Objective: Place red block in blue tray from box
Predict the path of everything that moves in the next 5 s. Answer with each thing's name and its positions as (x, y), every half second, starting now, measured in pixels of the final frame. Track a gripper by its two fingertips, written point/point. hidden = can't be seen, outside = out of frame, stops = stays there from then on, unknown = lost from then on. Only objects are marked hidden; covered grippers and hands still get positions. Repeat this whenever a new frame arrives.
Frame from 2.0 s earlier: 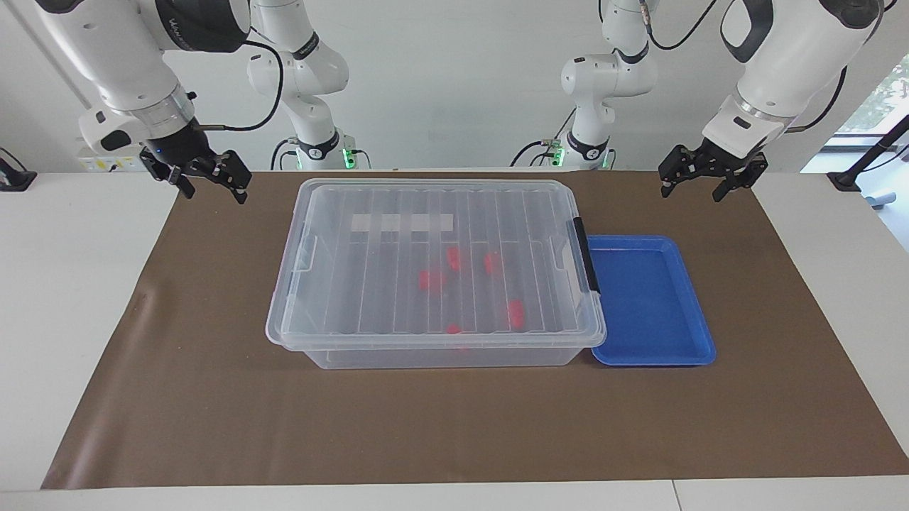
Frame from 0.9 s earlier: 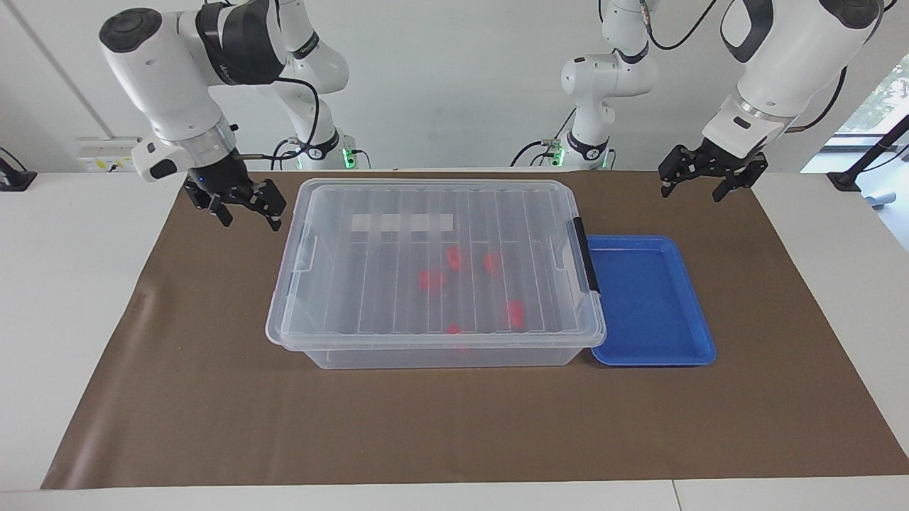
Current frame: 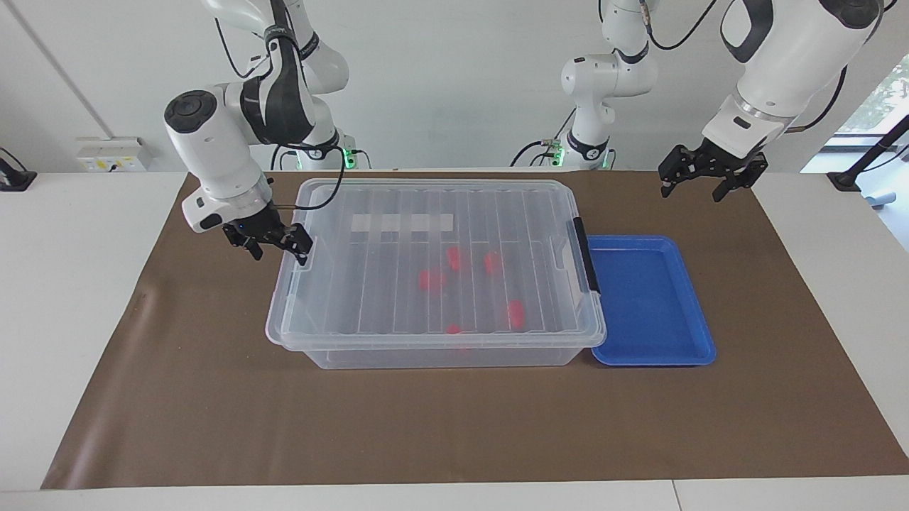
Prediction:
clear plastic box lid: (436, 257) (423, 257) (391, 255) (358, 254) (342, 254) (327, 254) stops
red block: (514, 314) (514, 314) (514, 314) (514, 314) (514, 314) (514, 314) (514, 314) (514, 314) (514, 314) (515, 312) (536, 279)
robot's left gripper: (669, 192)/(718, 195) (669, 192)/(718, 195) (669, 192)/(718, 195) (669, 192)/(718, 195) (667, 192)/(716, 195) (594, 213)/(642, 218) (514, 248)/(557, 250) (498, 286)/(537, 287) (495, 302)/(530, 304) (507, 308)/(520, 309) (527, 271)/(542, 271)
robot's right gripper: (261, 257)/(302, 262) (242, 259)/(284, 262) (205, 260)/(249, 260) (172, 257)/(215, 256) (161, 256)/(205, 254) (139, 252)/(184, 250) (135, 251)/(180, 249) (145, 239)/(192, 237) (179, 210)/(229, 208) (201, 201)/(250, 201) (203, 201)/(252, 200)

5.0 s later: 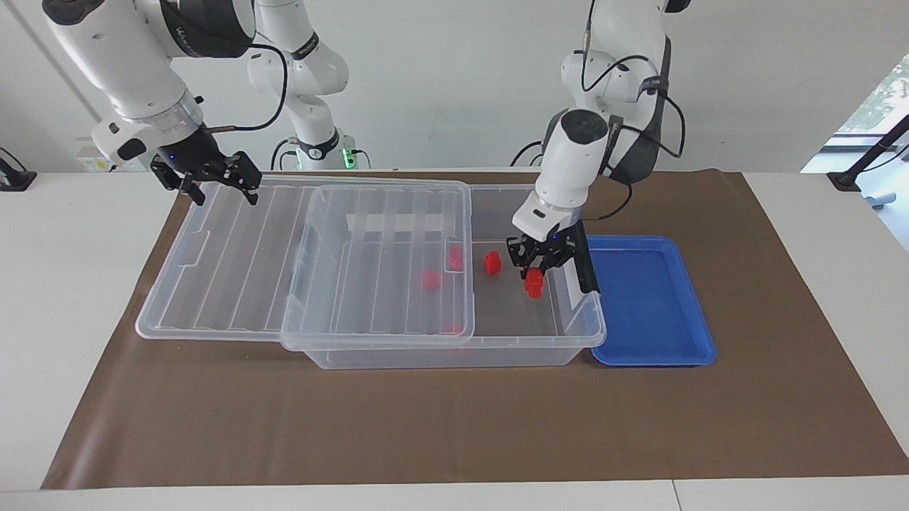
clear plastic box lid: (321, 254) (321, 254) (321, 254) (321, 254) (325, 254) (338, 255) (374, 257) (406, 257) (415, 257) (424, 257) (433, 257)
red block: (533, 282) (595, 241) (637, 260) (646, 286) (640, 298) stops
robot's left gripper: (525, 275)/(540, 276) (586, 230)/(601, 229) (630, 252)/(643, 249) (635, 289)/(646, 285) (629, 297)/(648, 288) (631, 295)/(664, 284) (640, 274)/(682, 271) (659, 227)/(708, 228) (675, 202)/(725, 206) (672, 201)/(721, 206) (667, 201)/(717, 207)
robot's right gripper: (203, 201)/(253, 201) (193, 201)/(243, 201) (139, 229)/(156, 228) (145, 248)/(146, 248) (158, 253)/(159, 253) (184, 259)/(184, 259) (222, 264)/(222, 264) (253, 265)/(253, 265) (265, 264)/(265, 264) (270, 263)/(270, 263) (279, 263)/(279, 263)

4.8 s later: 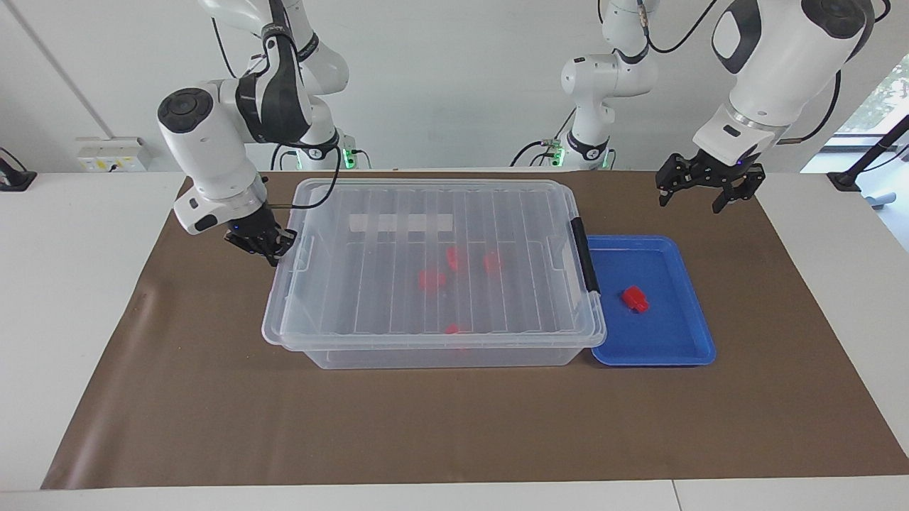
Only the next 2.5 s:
robot's right gripper: (276, 263)/(276, 263) (282, 262)/(282, 262) (283, 262)/(283, 262) (258, 236)/(263, 237) (191, 200)/(234, 204) (176, 199)/(226, 204)

